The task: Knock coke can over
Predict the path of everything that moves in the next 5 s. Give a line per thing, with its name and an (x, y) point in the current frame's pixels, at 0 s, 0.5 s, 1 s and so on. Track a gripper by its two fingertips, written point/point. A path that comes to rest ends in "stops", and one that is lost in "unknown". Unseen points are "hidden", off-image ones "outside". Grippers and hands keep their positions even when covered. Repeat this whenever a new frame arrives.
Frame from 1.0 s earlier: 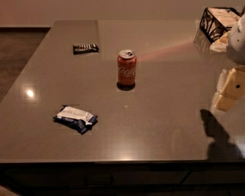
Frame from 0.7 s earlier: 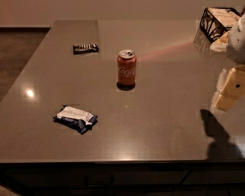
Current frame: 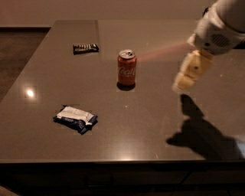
red coke can: (127, 68) (127, 68) (127, 68) (127, 68) (127, 68) (128, 67) (130, 60) (131, 57) (131, 64) (127, 67) (119, 69)
robot gripper: (176, 90)/(189, 41) (151, 81)/(172, 41) (130, 78)/(154, 44) (119, 79)/(139, 49) (114, 76)/(129, 53) (119, 70)/(124, 58) (122, 62)/(127, 52) (124, 59)/(128, 49) (124, 68)/(127, 57) (122, 71)/(125, 60) (120, 77)/(123, 62)

